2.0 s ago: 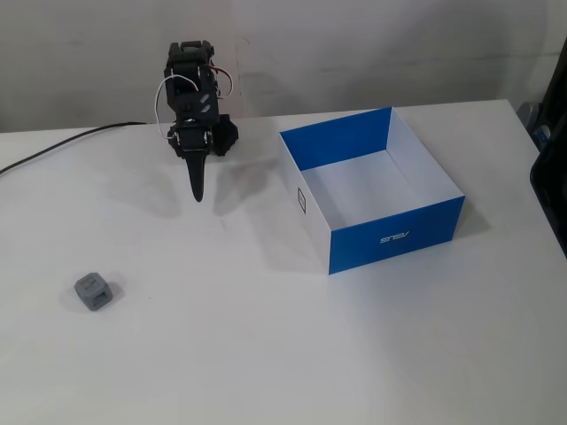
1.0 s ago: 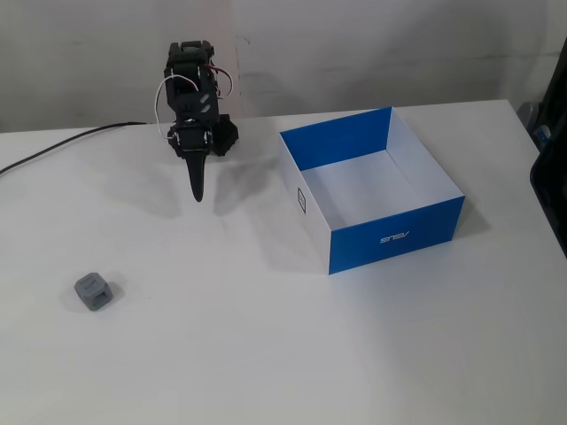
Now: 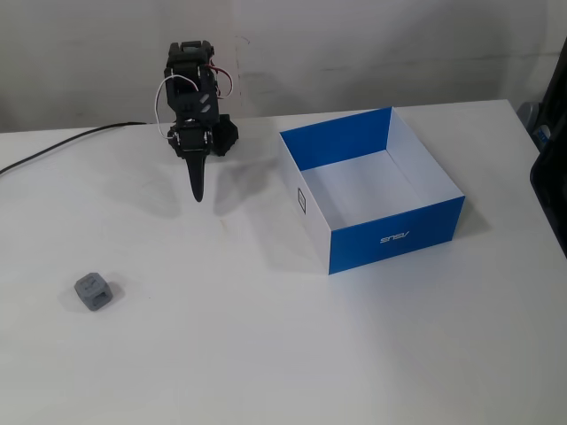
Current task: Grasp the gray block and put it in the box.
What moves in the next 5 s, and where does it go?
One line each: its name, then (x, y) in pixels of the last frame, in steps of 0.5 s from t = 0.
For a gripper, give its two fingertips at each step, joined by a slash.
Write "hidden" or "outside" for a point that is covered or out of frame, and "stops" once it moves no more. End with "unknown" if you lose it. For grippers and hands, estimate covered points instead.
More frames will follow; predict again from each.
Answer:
black robot gripper: (198, 201)/(200, 201) (199, 201)/(201, 201) (196, 201)/(198, 201) (175, 200)/(178, 201) (142, 193)/(147, 195) (126, 180)/(133, 182) (117, 189)/(125, 190) (91, 206)/(117, 206) (67, 229)/(109, 228) (55, 253)/(107, 251) (58, 276)/(113, 271)

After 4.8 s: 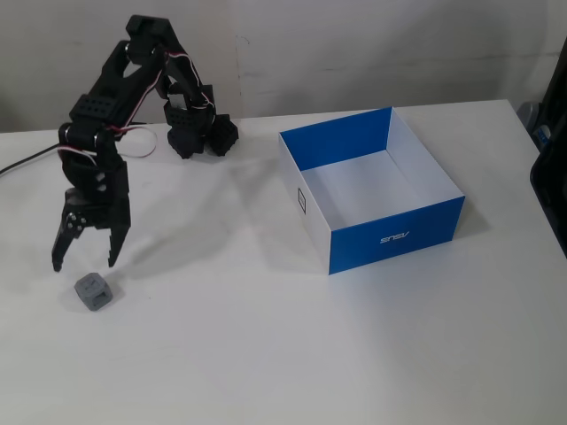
gray block: (93, 291) (93, 291) (95, 291) (103, 290) (105, 274) (97, 246) (140, 203) (186, 160) (243, 123) (296, 97) (348, 70)
black robot gripper: (57, 271)/(111, 267) (60, 283)/(116, 277) (69, 292)/(120, 283) (83, 293)/(119, 283) (87, 278)/(120, 268) (78, 250)/(112, 241) (123, 208)/(154, 200) (173, 167)/(197, 160) (237, 127)/(246, 124) (297, 94)/(291, 99) (357, 61)/(336, 73)

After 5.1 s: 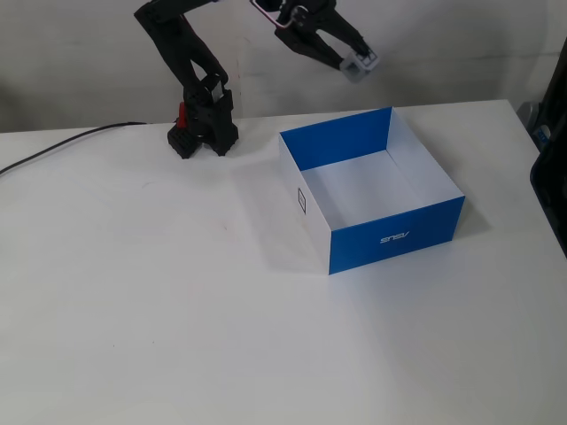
gray block: (359, 65) (399, 160) (423, 217) stops
black robot gripper: (369, 55)/(345, 68) (368, 80)/(346, 95) (338, 103)/(322, 114) (263, 123)/(260, 123) (174, 136)/(176, 137) (138, 148)/(142, 150) (154, 164)/(157, 166) (178, 183)/(181, 184) (197, 199)/(199, 199) stops

